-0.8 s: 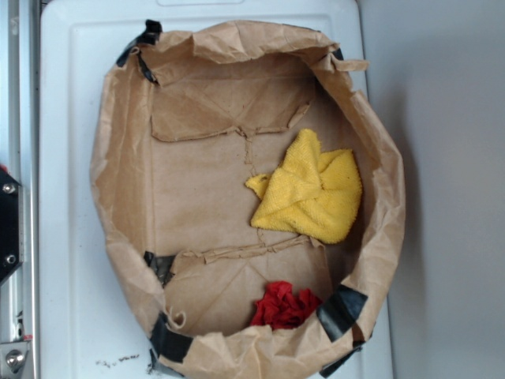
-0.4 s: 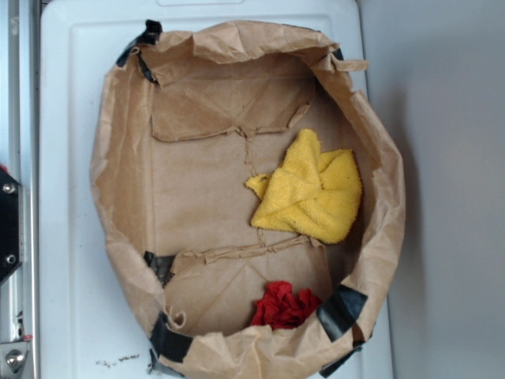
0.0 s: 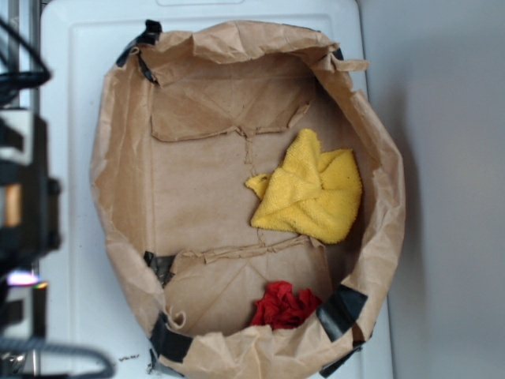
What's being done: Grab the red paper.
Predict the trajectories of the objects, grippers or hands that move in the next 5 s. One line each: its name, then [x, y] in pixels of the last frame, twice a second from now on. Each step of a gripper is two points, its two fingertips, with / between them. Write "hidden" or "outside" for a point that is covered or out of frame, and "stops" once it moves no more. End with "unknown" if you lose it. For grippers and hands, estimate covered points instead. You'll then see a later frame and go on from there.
crumpled red paper: [286, 308] [286, 308] [286, 308] [286, 308] [286, 308] [286, 308] [286, 308] [286, 308] [286, 308] [284, 311] [282, 319]
black robot gripper: [41, 134]/[41, 300] [112, 124]/[94, 284] [183, 115]/[148, 268] [234, 125]/[193, 264] [271, 148]/[233, 266] [302, 171]/[264, 271] [311, 189]/[263, 283] [311, 187]/[259, 275] [328, 184]/[276, 268] [327, 210]/[269, 288] [318, 248]/[256, 317]

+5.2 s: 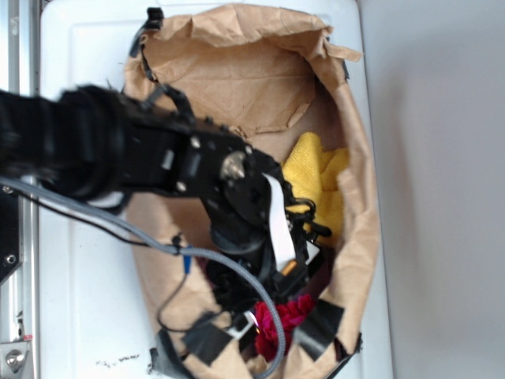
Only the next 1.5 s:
crumpled red paper: [283, 324] [311, 324] [298, 319] [288, 274]
black robot gripper: [319, 257]/[259, 324] [340, 276]/[291, 329] [323, 276]/[275, 325] [305, 220]/[260, 278]

